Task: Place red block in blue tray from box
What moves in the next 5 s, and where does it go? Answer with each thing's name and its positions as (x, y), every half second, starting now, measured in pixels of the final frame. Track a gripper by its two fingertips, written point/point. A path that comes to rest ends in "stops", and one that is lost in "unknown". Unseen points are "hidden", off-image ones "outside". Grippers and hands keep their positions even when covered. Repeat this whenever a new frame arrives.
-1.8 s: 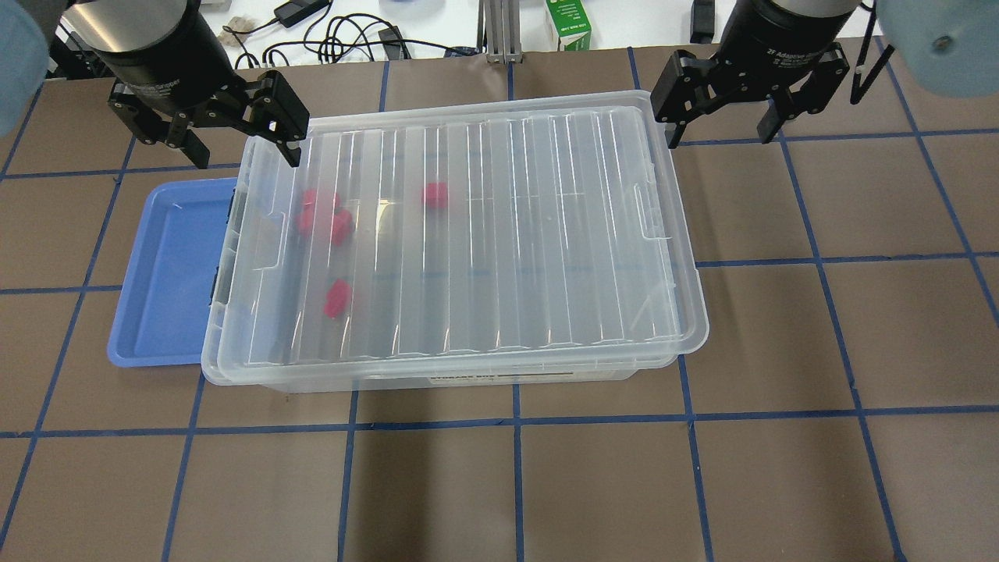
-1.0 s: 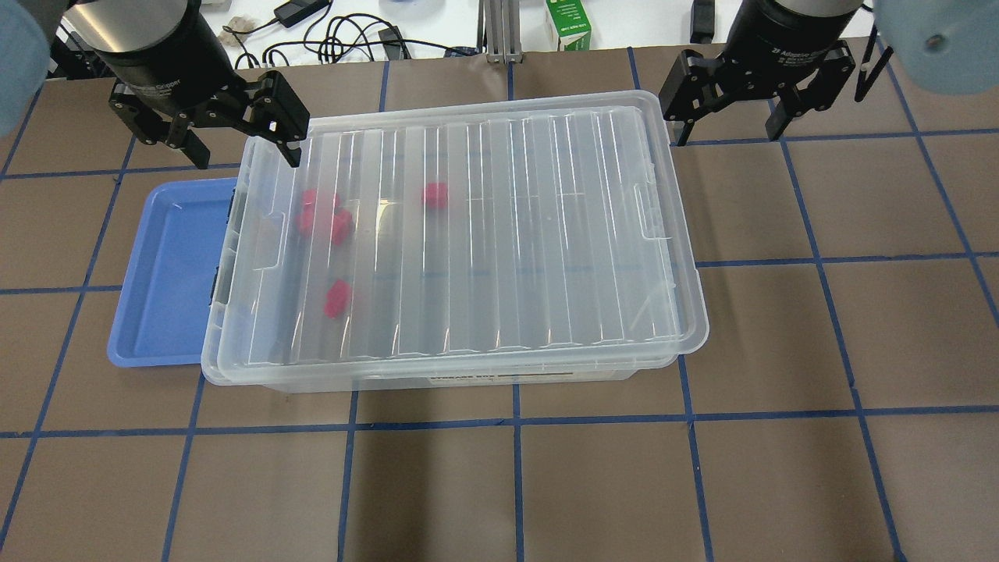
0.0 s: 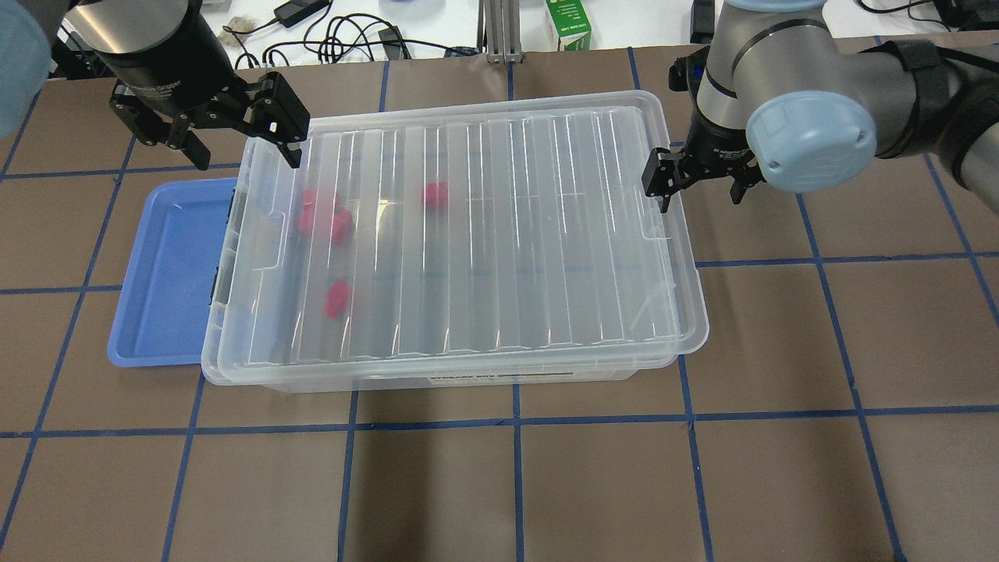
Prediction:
clear plastic lid: (453, 234) (498, 231) (543, 228) (573, 226) (587, 225) (602, 224) stops
robot's left gripper: (211, 163)/(295, 161) (212, 164)/(295, 162) (212, 165)/(295, 162) (212, 164)/(295, 162) (212, 165)/(295, 162) (225, 175)/(305, 173) (264, 203)/(331, 210) (271, 248)/(332, 253) (289, 279)/(347, 279) (298, 292)/(354, 291) (303, 300)/(358, 301)
robot's right gripper: (666, 204)/(733, 198) (694, 207)/(762, 194) (752, 203)/(822, 189) (791, 198)/(864, 186) (806, 197)/(880, 185) (820, 190)/(895, 178) (767, 141)/(845, 137) (727, 130)/(813, 131) stops

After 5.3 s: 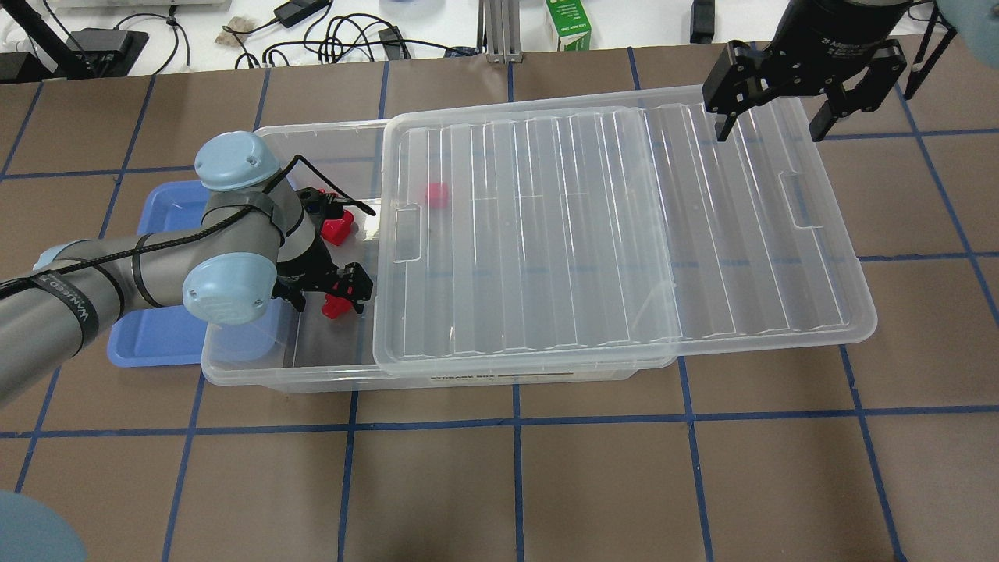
clear plastic lid: (606, 223) (606, 223) (606, 223) (606, 223) (606, 223) (606, 223) (606, 223) (606, 223) (583, 225) (541, 228) (499, 231)
red block: (339, 298) (339, 298) (335, 290) (323, 269) (266, 224) (175, 200) (151, 229) (181, 263) (191, 277) stops
robot's left gripper: (306, 307)/(360, 308) (313, 311)/(360, 311) (324, 308)/(351, 309) (319, 282)/(338, 283) (274, 231)/(296, 231) (153, 211)/(176, 209) (142, 250)/(161, 250) (169, 276)/(188, 275) (167, 277)/(201, 277) (132, 240)/(189, 242) (147, 187)/(216, 190)
robot's right gripper: (723, 133)/(809, 134) (723, 133)/(809, 134) (723, 133)/(810, 135) (723, 134)/(809, 135) (723, 134)/(809, 135) (811, 133)/(898, 129) (913, 174)/(992, 168) (870, 205)/(939, 201) (827, 206)/(894, 202) (764, 204)/(830, 203) (718, 204)/(783, 204)

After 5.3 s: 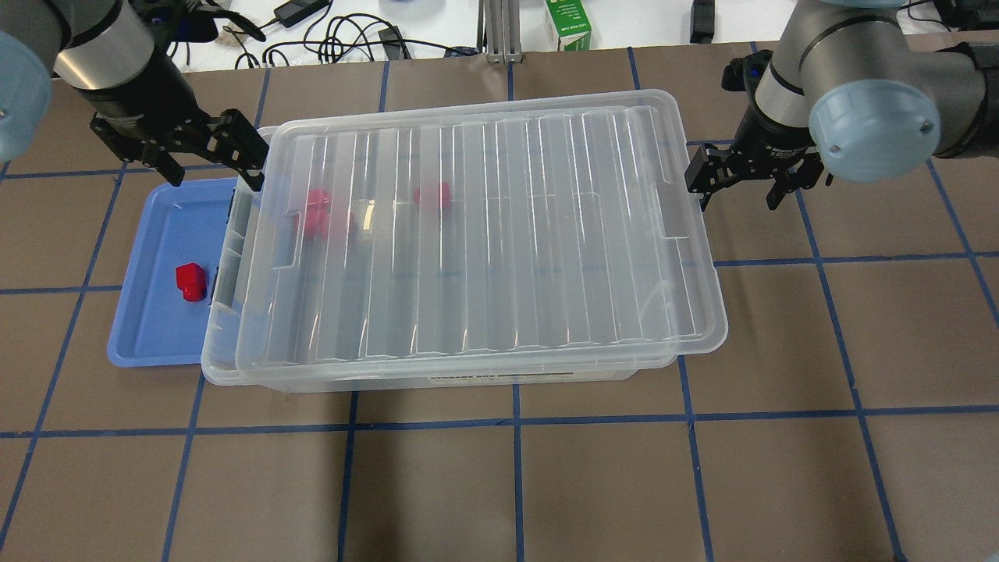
robot's left gripper: (183, 182)/(256, 185) (232, 182)/(310, 187) (219, 185)/(299, 188) stops
robot's right gripper: (703, 204)/(769, 203) (697, 190)/(763, 189) (696, 129)/(772, 127) (667, 119)/(751, 117) stops

